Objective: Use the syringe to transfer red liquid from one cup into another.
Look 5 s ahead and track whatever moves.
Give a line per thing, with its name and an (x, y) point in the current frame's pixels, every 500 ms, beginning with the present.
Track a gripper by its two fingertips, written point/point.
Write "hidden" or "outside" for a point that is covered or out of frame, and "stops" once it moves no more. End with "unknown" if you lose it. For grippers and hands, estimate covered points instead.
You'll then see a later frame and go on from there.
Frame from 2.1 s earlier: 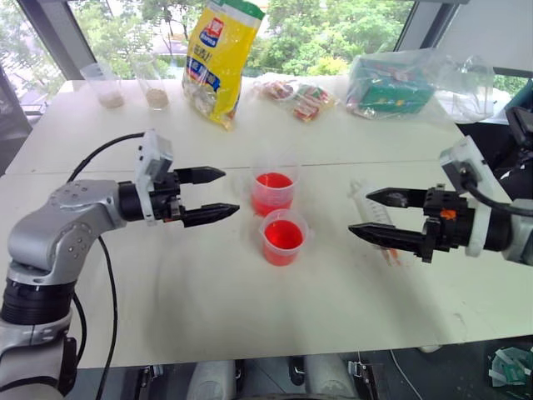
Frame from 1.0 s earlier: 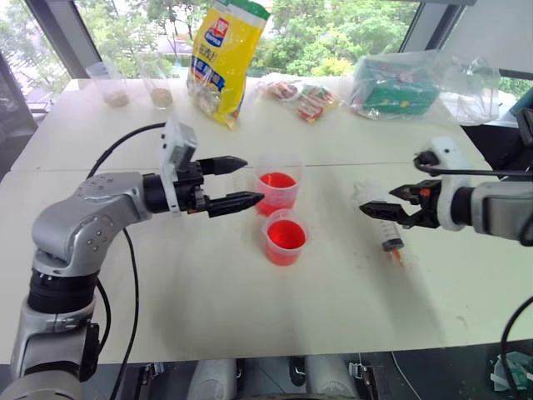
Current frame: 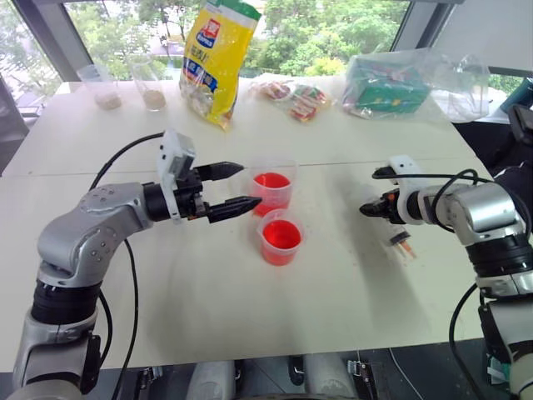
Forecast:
clear plastic syringe: (383, 212) (349, 151) (299, 96) (278, 137) (272, 147) (270, 152) (269, 154) (268, 151) (268, 147) (266, 145) (266, 133)
left gripper: (262, 200)/(245, 168) (253, 177)/(236, 144) (253, 141)/(235, 108) (268, 137)/(250, 105) (286, 143)/(268, 112) (290, 141)/(275, 115) (276, 122)/(272, 118) (275, 117)/(271, 113) (274, 108)/(270, 105) (274, 113)/(265, 101) (263, 134)/(246, 109)
right gripper: (359, 209)/(384, 200) (327, 139)/(357, 135) (279, 79)/(312, 77) (260, 131)/(288, 125) (256, 149)/(283, 139) (254, 156)/(280, 145) (252, 154)/(278, 142) (252, 152)/(277, 140) (253, 151)/(278, 139) (251, 151)/(276, 139) (250, 138)/(276, 127)

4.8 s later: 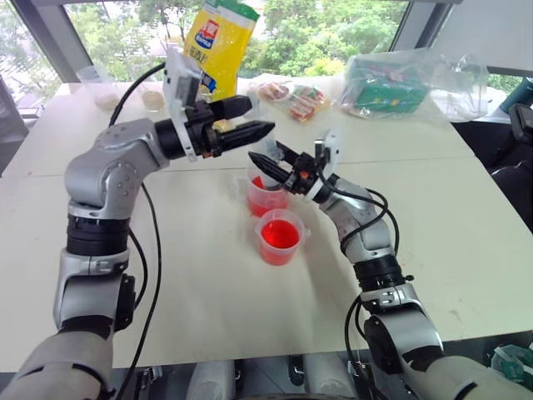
clear plastic syringe: (264, 145) (270, 115) (272, 133) (273, 152) (273, 161) (272, 164) (276, 164) (274, 169) (273, 169) (278, 163) (318, 123)
left gripper: (275, 125)/(259, 101) (246, 148)/(227, 120) (251, 141)/(234, 112) (255, 134)/(241, 105) (256, 127)/(242, 96) (262, 114)/(247, 85) (273, 112)/(274, 102) (272, 118)/(277, 111) (272, 118)/(277, 112) (272, 118)/(257, 87) (242, 149)/(227, 120)
right gripper: (248, 152)/(273, 140) (252, 118)/(280, 108) (253, 138)/(282, 126) (254, 159)/(283, 144) (254, 169)/(283, 153) (252, 173)/(281, 157) (256, 172)/(286, 156) (253, 172)/(282, 157) (252, 165)/(281, 152) (257, 157)/(286, 145) (297, 113)/(328, 106)

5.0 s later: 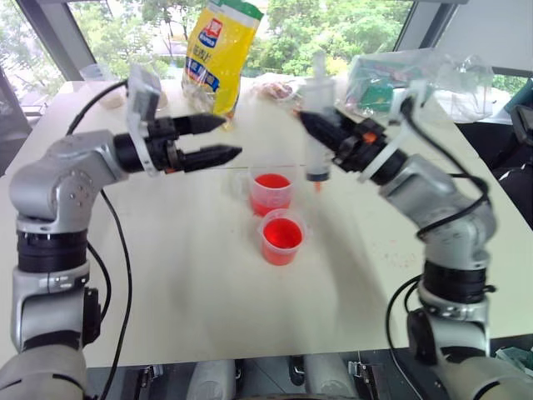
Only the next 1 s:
clear plastic syringe: (318, 123) (371, 202) (367, 210)
left gripper: (242, 149)/(227, 120) (252, 193)/(237, 161) (253, 209)/(239, 175)
right gripper: (297, 113)/(328, 106) (350, 192)/(377, 187) (351, 199)/(380, 191)

